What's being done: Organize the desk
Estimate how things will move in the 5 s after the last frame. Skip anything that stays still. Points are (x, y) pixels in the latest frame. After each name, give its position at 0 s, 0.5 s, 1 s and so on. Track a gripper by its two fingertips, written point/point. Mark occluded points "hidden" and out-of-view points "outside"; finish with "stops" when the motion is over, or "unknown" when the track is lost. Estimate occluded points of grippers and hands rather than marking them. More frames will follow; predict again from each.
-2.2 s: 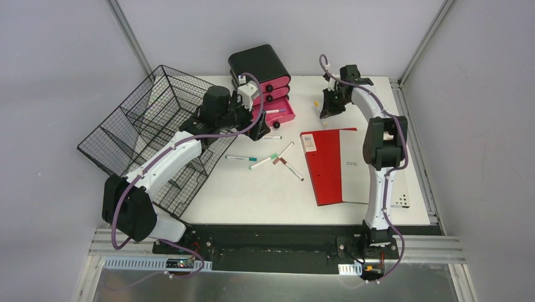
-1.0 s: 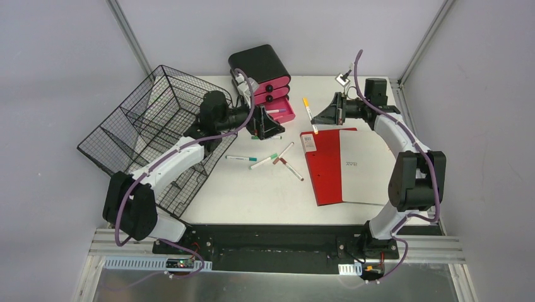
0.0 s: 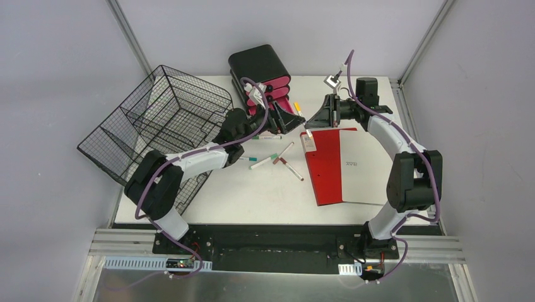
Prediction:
yellow-capped marker: (303, 119) (303, 120) (299, 121) (295, 121) (289, 120) hidden hidden hidden hidden hidden (273, 117)
robot's left gripper: (294, 117)/(304, 118) (302, 114)/(305, 115) (305, 114)/(306, 114) (302, 117)/(303, 117) (291, 115)/(292, 116) (277, 105)/(279, 106) (274, 103)/(275, 104) (274, 98)/(275, 100) (272, 87)/(282, 103) (270, 86)/(290, 103) (273, 121)/(291, 134)
robot's right gripper: (305, 126)/(305, 126) (304, 126)/(304, 126) (304, 126)/(304, 126) (304, 128)/(303, 127) (305, 132)/(307, 128) (306, 134)/(308, 130) (307, 135)/(309, 130) stops

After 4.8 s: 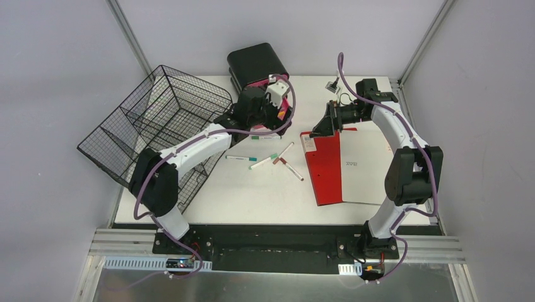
light-green-capped marker: (263, 161) (263, 161) (263, 161) (263, 161) (263, 161) (263, 162) (264, 162) (264, 158) (271, 148) (279, 142) (282, 141)
robot's left gripper: (272, 108)/(291, 122) (276, 137)/(292, 147) (265, 149)/(281, 158) (264, 149)/(277, 157) (267, 155)/(274, 161) (266, 157)/(270, 161) (267, 158)/(268, 159) (267, 151)/(268, 152) (270, 143)/(272, 144) (278, 137)/(279, 136) (281, 136)/(282, 136)
robot's right gripper: (310, 135)/(313, 131) (310, 135)/(313, 131) (310, 135)/(313, 131) (310, 135)/(313, 131) (310, 136)/(314, 132) (310, 136)/(314, 132) (310, 136)/(314, 132) (310, 136)/(314, 133) (305, 138)/(307, 134) (295, 142)/(298, 139) (283, 141)/(285, 141)

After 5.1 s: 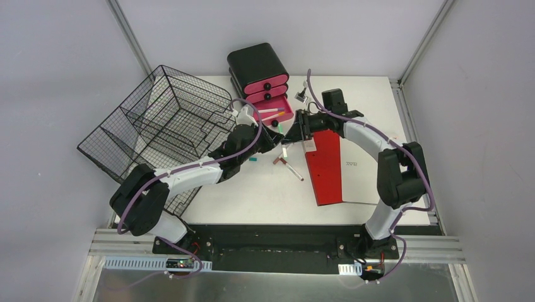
light-green-capped marker: (283, 140) (284, 138) (286, 138) (288, 138) (293, 134) (299, 126) hidden hidden hidden hidden hidden
robot's left gripper: (281, 136)/(283, 135) (283, 133)/(284, 132) (279, 133)/(285, 130) (261, 137)/(279, 136) (246, 147)/(268, 155) (239, 153)/(261, 163) (229, 151)/(252, 161) (223, 152)/(247, 161) (222, 154)/(246, 163) (229, 153)/(251, 163) (245, 159)/(265, 171)
robot's right gripper: (281, 142)/(283, 142) (279, 144)/(281, 144) (280, 145)/(281, 145) (283, 146)/(284, 145) (293, 145)/(294, 144) (300, 132)/(302, 131) (290, 119)/(291, 117) (281, 107)/(281, 105) (279, 110)/(281, 94) (282, 121)/(288, 105) (293, 146)/(302, 132)

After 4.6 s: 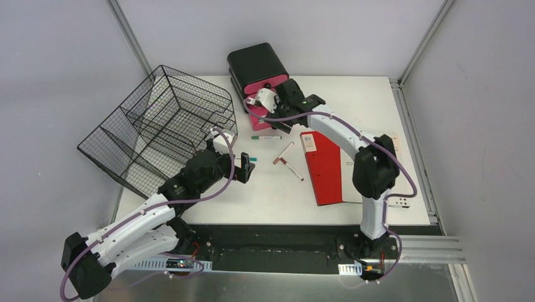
brown-capped marker: (283, 153) (283, 153) (283, 153) (283, 153) (283, 153) (283, 153) (282, 153) (278, 149) (280, 141) (285, 135) (287, 133)
robot's left gripper: (232, 154)/(254, 164) (251, 159)/(269, 172) (272, 154)/(290, 166) (277, 150)/(295, 159) (281, 150)/(294, 158) (284, 152)/(288, 155) (283, 154)/(284, 154) (280, 146)/(281, 146) (280, 140)/(280, 140) (284, 132)/(284, 132) (286, 130)/(286, 130)
robot's right gripper: (284, 125)/(291, 109) (297, 149)/(306, 137) (314, 141)/(321, 132) (314, 143)/(320, 137) (317, 142)/(323, 136) (317, 142)/(323, 136) (317, 142)/(323, 137) (316, 142)/(321, 137) (307, 141)/(310, 138) (287, 143)/(292, 140) (285, 144)/(289, 142)

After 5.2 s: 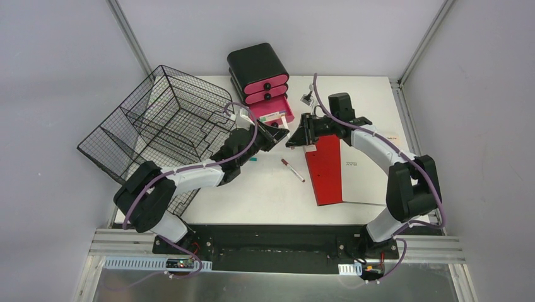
brown-capped marker: (288, 133) (289, 133) (297, 126) hidden hidden hidden hidden (276, 112) stops
robot's left gripper: (287, 131)/(287, 130) (277, 139)/(286, 133) (254, 149)/(273, 154) (237, 160)/(259, 169) (230, 161)/(252, 170) (227, 162)/(249, 171) (237, 165)/(258, 173) (280, 172)/(296, 174) (293, 166)/(313, 162) (285, 171)/(303, 168) (283, 175)/(297, 174)
robot's right gripper: (286, 145)/(287, 144) (289, 145)/(290, 145) (304, 133)/(304, 131) (295, 112)/(295, 110) (287, 108)/(287, 106) (286, 109)/(288, 99) (289, 125)/(294, 111) (320, 134)/(330, 125) (333, 133)/(344, 126) (327, 135)/(337, 128) (322, 136)/(333, 127)

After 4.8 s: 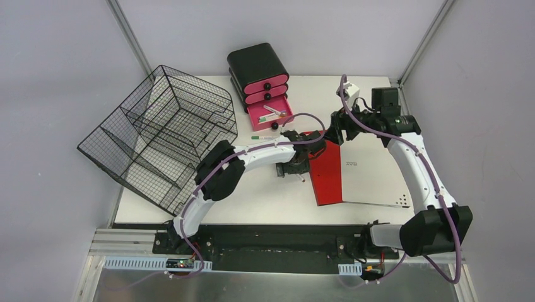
red-capped marker: (293, 170) (292, 171) (286, 172) (273, 170) hidden hidden hidden hidden hidden hidden hidden
robot's left gripper: (283, 175)/(299, 173) (282, 176)/(294, 175) (280, 178)/(287, 177) (271, 174)/(272, 174) (260, 174)/(261, 175) (264, 174)/(265, 174) (271, 162)/(272, 163) (271, 147)/(272, 147) (283, 119)/(283, 120) (278, 111)/(279, 112) (264, 103)/(275, 116)
robot's right gripper: (322, 136)/(332, 127) (321, 137)/(332, 126) (318, 138)/(328, 127) (315, 142)/(325, 130) (318, 145)/(327, 133) (320, 145)/(328, 134) (318, 149)/(326, 139) (322, 149)/(329, 140) (326, 147)/(333, 140) (332, 146)/(339, 140) (330, 148)/(337, 144)

